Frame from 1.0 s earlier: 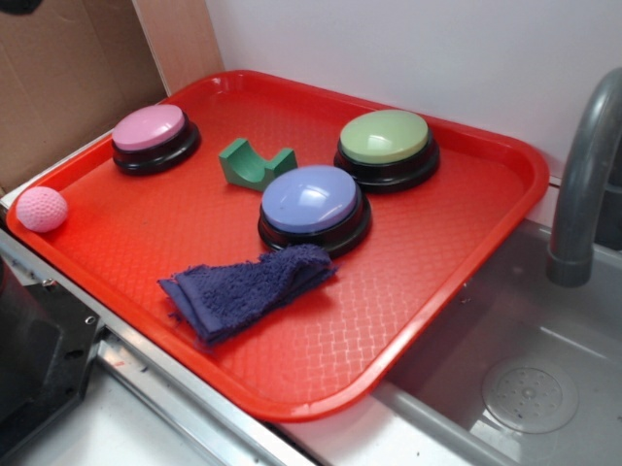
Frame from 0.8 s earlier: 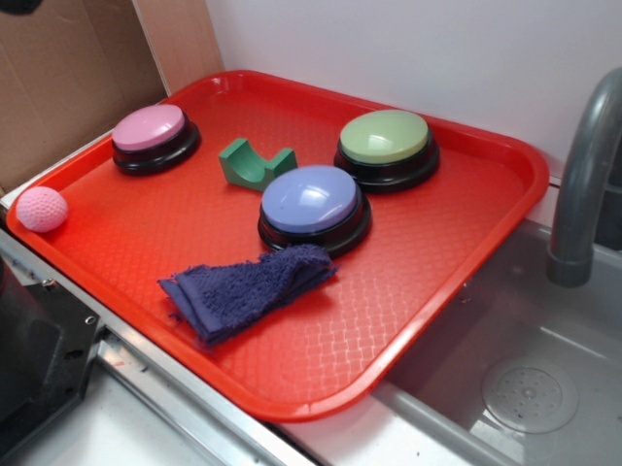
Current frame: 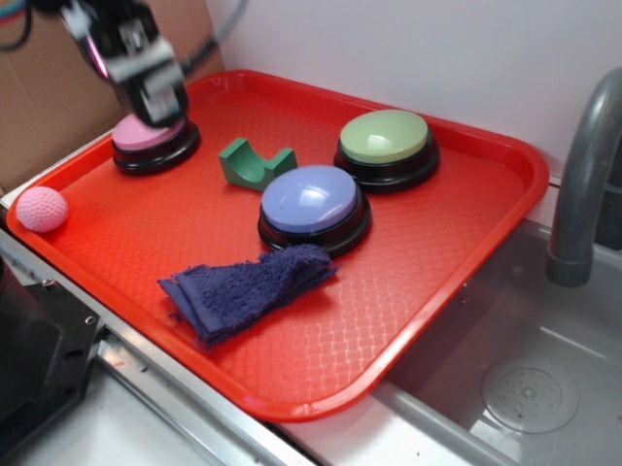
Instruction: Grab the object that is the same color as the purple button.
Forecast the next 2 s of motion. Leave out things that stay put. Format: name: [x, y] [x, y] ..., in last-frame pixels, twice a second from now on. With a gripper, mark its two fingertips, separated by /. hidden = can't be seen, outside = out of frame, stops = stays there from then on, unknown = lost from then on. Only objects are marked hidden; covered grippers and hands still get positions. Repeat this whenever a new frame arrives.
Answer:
robot's right gripper: [131, 73]/[170, 103] [203, 191]/[243, 235] [229, 263]/[270, 309] [243, 287]/[283, 322] [246, 289]/[278, 315]

